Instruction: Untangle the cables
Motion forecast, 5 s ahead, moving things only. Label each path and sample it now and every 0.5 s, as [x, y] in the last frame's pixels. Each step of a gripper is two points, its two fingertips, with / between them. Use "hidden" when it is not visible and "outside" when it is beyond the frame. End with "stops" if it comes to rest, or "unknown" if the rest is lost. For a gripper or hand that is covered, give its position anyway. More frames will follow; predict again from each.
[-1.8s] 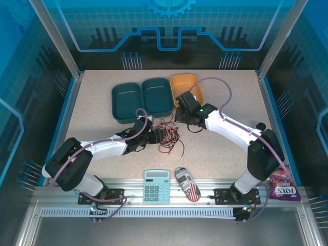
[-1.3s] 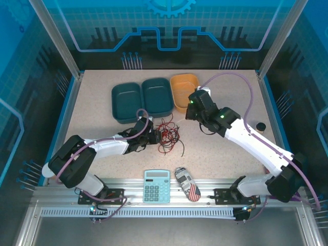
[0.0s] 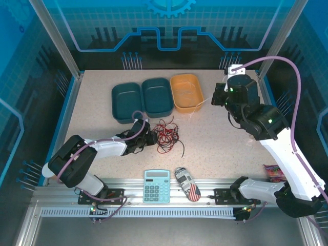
white cable: [194, 111] [203, 105] [239, 110] [219, 109] [211, 104] [208, 100] [190, 86] [189, 81] [188, 78] [190, 79] [188, 85]
robot's left gripper: [151, 138]/[155, 137] [151, 138]/[155, 137] [151, 138]/[155, 137] [149, 134]/[159, 132] [138, 125]/[153, 125] [131, 127]/[147, 127] [124, 129]/[141, 128] [123, 131]/[140, 130] [123, 133]/[140, 132] stops
robot's right gripper: [220, 85]/[220, 85] [233, 78]/[233, 78] [243, 65]/[243, 65] [238, 64]/[238, 64] [226, 60]/[226, 60] [217, 50]/[217, 50] [203, 31]/[203, 31] [203, 22]/[203, 22] [196, 23]/[196, 23] [194, 29]/[194, 29] [192, 40]/[192, 40]

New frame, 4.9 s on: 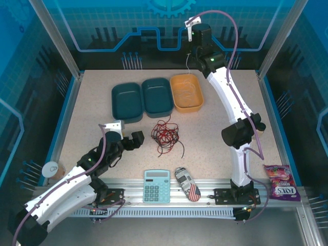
white cable: [189, 84] [188, 90] [188, 94] [188, 97] stops
robot's left gripper: [124, 134]/[140, 132] [124, 134]/[140, 132] [124, 134]/[141, 132] [124, 134]/[141, 133] [125, 136]/[142, 135] [127, 136]/[143, 136] [131, 134]/[148, 134] [142, 134]/[158, 133] [145, 134]/[158, 133] [148, 134]/[157, 133] [153, 131]/[155, 130]
robot's right gripper: [192, 36]/[192, 36] [189, 55]/[189, 55] [186, 65]/[186, 65] [185, 82]/[185, 82] [187, 88]/[189, 88] [185, 85]/[192, 84] [178, 90]/[196, 86] [189, 121]/[208, 120] [189, 131]/[208, 131] [184, 131]/[202, 131] [173, 134]/[191, 132]

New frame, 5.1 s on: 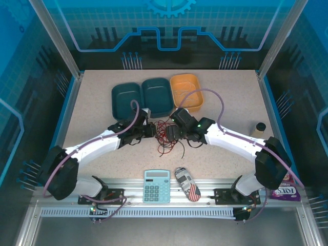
short red cable: [162, 130] [162, 130] [160, 129] [153, 128] [143, 127] [132, 124] [128, 111] [145, 96] [152, 98] [157, 100] [160, 101]
red cable: [167, 132] [167, 132] [168, 132] [170, 131] [177, 127] [182, 124] [185, 123] [185, 124] [184, 125] stops
robot's left gripper: [152, 129]/[154, 129] [148, 132]/[154, 131] [150, 133]/[153, 133] [145, 126]/[145, 126] [132, 128]/[132, 128] [121, 126]/[121, 126] [115, 114]/[115, 114] [136, 90]/[136, 90] [147, 86]/[147, 86] [149, 95]/[149, 95] [154, 103]/[155, 103]
robot's right gripper: [171, 132]/[187, 130] [165, 126]/[175, 123] [165, 128]/[174, 125] [175, 125]/[175, 125] [193, 119]/[193, 119] [204, 115]/[204, 115] [208, 118]/[208, 118] [205, 119]/[206, 119] [203, 120]/[203, 120] [201, 120]/[202, 120] [200, 121]/[200, 121]

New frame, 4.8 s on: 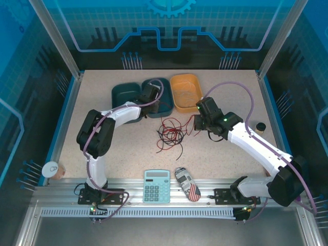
red cable: [183, 126] [183, 126] [183, 125] [182, 122] [184, 113] [185, 99] [177, 100] [173, 97] [172, 91] [172, 83] [163, 78]
robot's left gripper: [152, 103]/[152, 103] [153, 102]/[159, 104] [148, 95]/[165, 100] [134, 105]/[152, 106] [128, 125]/[144, 123] [136, 125]/[150, 127] [151, 114]/[161, 118] [165, 121]/[173, 125] [164, 129]/[165, 129] [154, 126]/[162, 128] [134, 125]/[148, 128]
robot's right gripper: [200, 121]/[201, 121] [199, 121]/[199, 121] [198, 119]/[199, 119] [197, 115]/[197, 115] [198, 101]/[198, 101] [198, 84]/[198, 84] [187, 86]/[188, 85] [183, 83]/[184, 83] [191, 76]/[191, 76] [188, 61]/[188, 61] [170, 51]/[170, 51]

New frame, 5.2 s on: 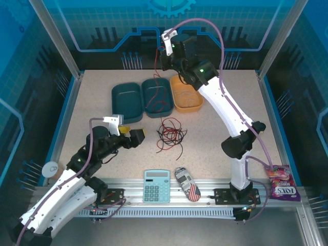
red cable: [156, 80] [161, 93] [160, 97] [157, 99] stops
robot's left gripper: [130, 128]/[144, 130] [127, 131]/[142, 132] [127, 133]/[142, 133] [127, 134]/[142, 134] [127, 134]/[142, 134] [127, 135]/[142, 134] [127, 136]/[142, 135] [129, 137]/[144, 135] [133, 138]/[147, 134] [130, 142]/[144, 137] [129, 144]/[144, 138]
robot's right gripper: [165, 52]/[165, 52] [163, 58]/[163, 58] [159, 69]/[159, 69] [156, 78]/[156, 78] [156, 85]/[157, 85] [159, 90]/[161, 89] [162, 96]/[168, 93] [172, 107]/[186, 103] [176, 124]/[195, 121] [169, 131]/[188, 129] [159, 133]/[173, 133]

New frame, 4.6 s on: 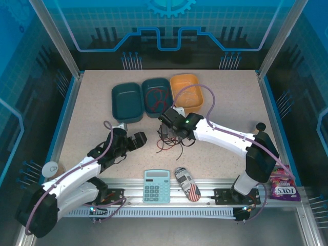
red cable: [169, 134] [169, 134] [169, 134] [169, 134] [168, 133] [168, 132] [167, 130] [166, 127] [166, 125] [168, 125] [169, 124]
black cable: [172, 138] [172, 138] [172, 138] [172, 138] [171, 136] [170, 134] [170, 133] [169, 132] [168, 131] stops
robot's left gripper: [130, 143]/[144, 137] [129, 144]/[144, 138] [129, 144]/[144, 138] [129, 143]/[144, 138] [129, 143]/[143, 138] [129, 144]/[144, 138] [132, 143]/[146, 138] [140, 134]/[152, 132] [155, 128]/[163, 130] [162, 124]/[164, 125] [153, 131]/[154, 131]
robot's right gripper: [167, 131]/[186, 129] [158, 133]/[170, 134] [160, 129]/[169, 132] [163, 126]/[170, 129] [165, 130]/[165, 130] [162, 123]/[162, 123] [163, 119]/[163, 119] [161, 114]/[161, 114] [160, 116]/[160, 116] [159, 117]/[159, 117] [179, 109]/[179, 109]

